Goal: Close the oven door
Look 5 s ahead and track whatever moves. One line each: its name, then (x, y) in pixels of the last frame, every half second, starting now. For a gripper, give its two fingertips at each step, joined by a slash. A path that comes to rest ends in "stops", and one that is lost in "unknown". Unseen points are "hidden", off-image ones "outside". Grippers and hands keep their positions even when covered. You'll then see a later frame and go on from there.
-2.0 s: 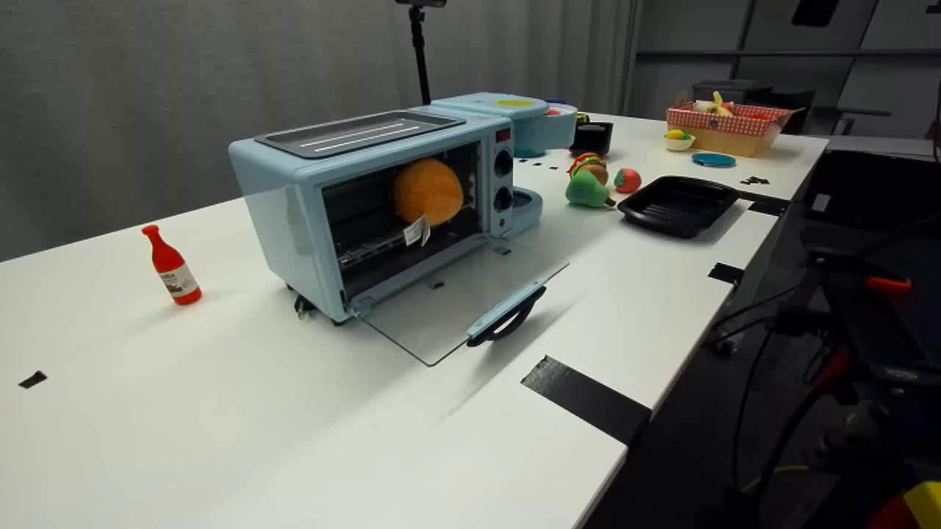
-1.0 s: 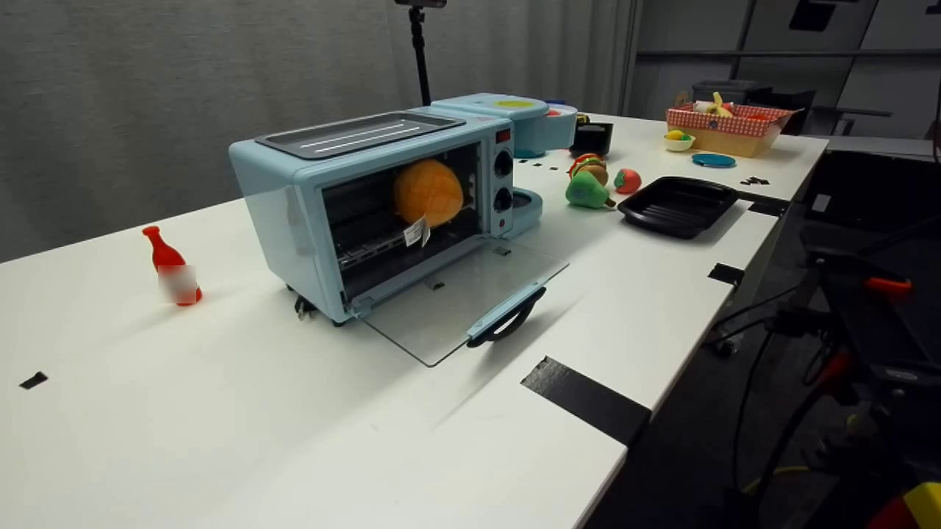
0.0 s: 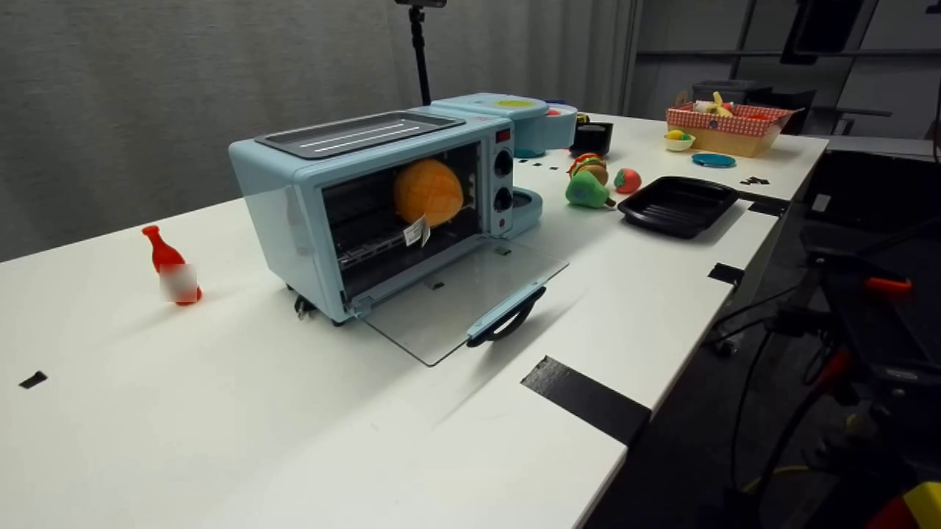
gripper: (797, 62)/(817, 53) (775, 137)/(780, 154) (740, 223)/(734, 269) (702, 268)/(693, 324) (652, 261)/(633, 312) (652, 262)/(633, 313) (633, 276)/(609, 323) (609, 301)/(578, 343) (575, 305)/(539, 344) (554, 299)/(517, 337) (553, 298)/(517, 337)

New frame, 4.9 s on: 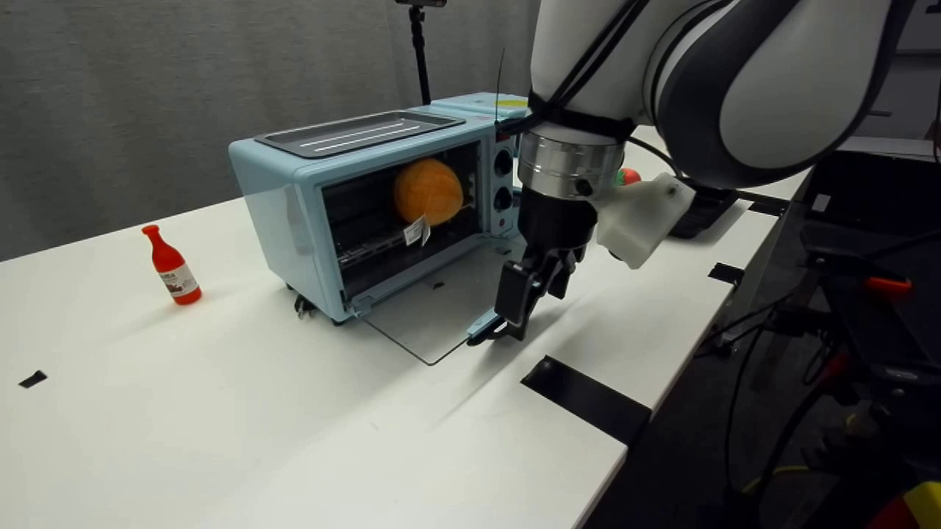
glass oven door with black handle: (463, 298) (452, 292) (440, 285) (426, 273) (411, 258) (395, 239) (379, 220) stops
orange plush fruit: (428, 193) (423, 193) (417, 193) (412, 193) (406, 193) (397, 193) (388, 193) stops
gripper: (553, 298)/(517, 337) (547, 292)/(510, 331) (536, 279)/(498, 318) (524, 260)/(485, 299) (505, 234)/(465, 270) (477, 202)/(435, 233) (465, 195)/(422, 225) (457, 192)/(413, 222) (443, 183)/(399, 216) (436, 163)/(391, 200) (431, 138)/(380, 177)

